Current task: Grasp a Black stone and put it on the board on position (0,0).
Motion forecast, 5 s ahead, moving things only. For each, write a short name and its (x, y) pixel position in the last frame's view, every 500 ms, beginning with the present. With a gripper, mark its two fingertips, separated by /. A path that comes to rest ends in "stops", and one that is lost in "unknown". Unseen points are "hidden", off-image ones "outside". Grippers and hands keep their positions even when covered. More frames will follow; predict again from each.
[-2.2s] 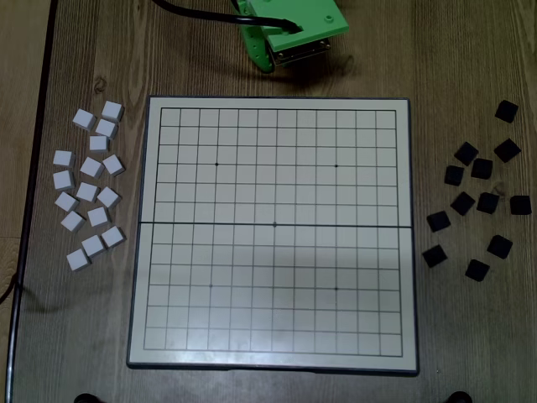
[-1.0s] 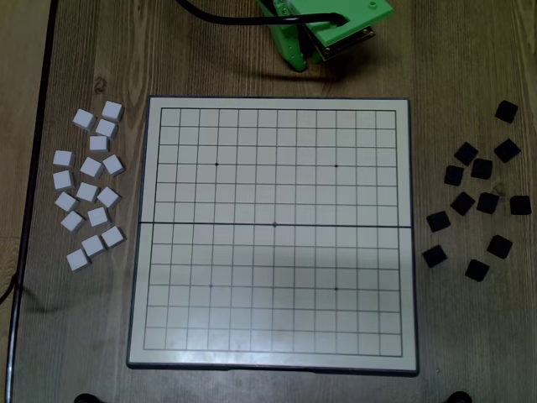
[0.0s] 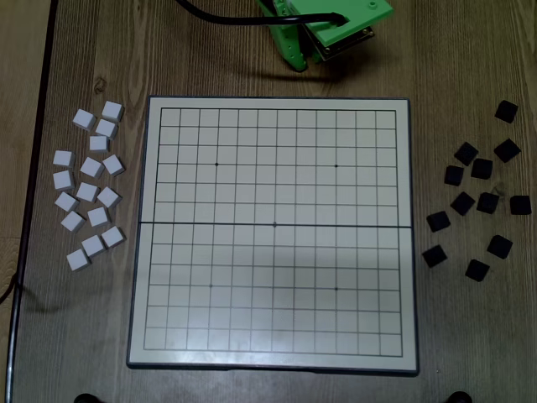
gripper: (318, 58)/(318, 58) (321, 52)/(321, 53) (336, 53)/(336, 54) (392, 57)/(392, 57) (482, 27)/(482, 27) (514, 31)/(514, 31) (519, 53)/(519, 53) (512, 53)/(512, 53) (514, 61)/(511, 70) (510, 58)/(505, 69) (505, 59)/(501, 69)

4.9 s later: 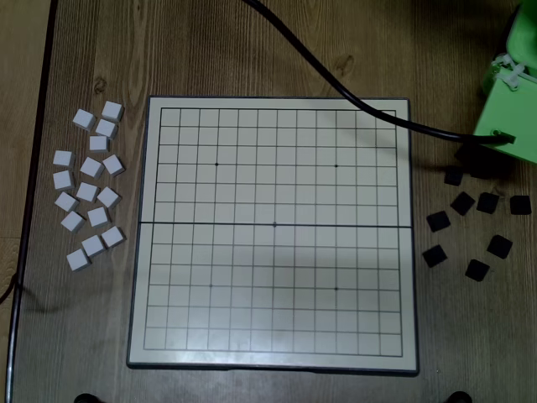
gripper: (503, 58)/(499, 69) (510, 63)/(506, 73) (517, 69)/(513, 80) (515, 72)/(511, 84) (504, 77)/(499, 91) (505, 77)/(499, 90) (505, 75)/(502, 80) (505, 74)/(504, 76) (490, 68)/(489, 70) (475, 69)/(474, 72) (388, 86)/(388, 89)

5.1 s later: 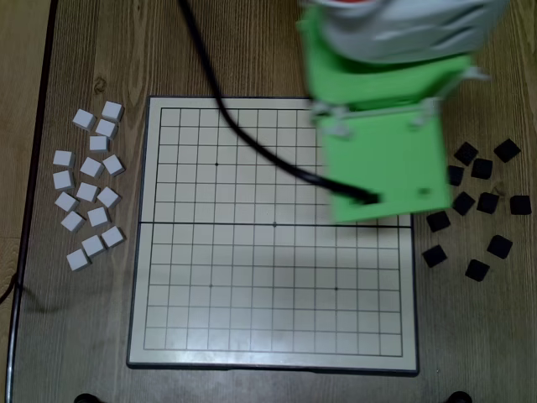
gripper: (364, 92)/(364, 96) (312, 120)/(312, 123) (306, 157)/(306, 160) (307, 165)/(306, 168) (294, 185)/(294, 188) (295, 188)/(295, 191) (296, 194)/(296, 197) stops

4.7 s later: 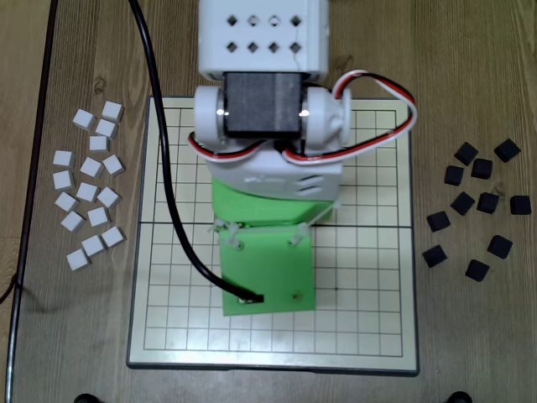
gripper: (297, 194)/(297, 197) (297, 197)/(296, 200) (295, 191)/(294, 199) (296, 168)/(294, 181) (294, 159)/(294, 161) (296, 160)/(296, 161) (299, 69)/(299, 70) (301, 42)/(301, 42) (302, 60)/(302, 60) (299, 57)/(299, 57) (295, 59)/(295, 59)

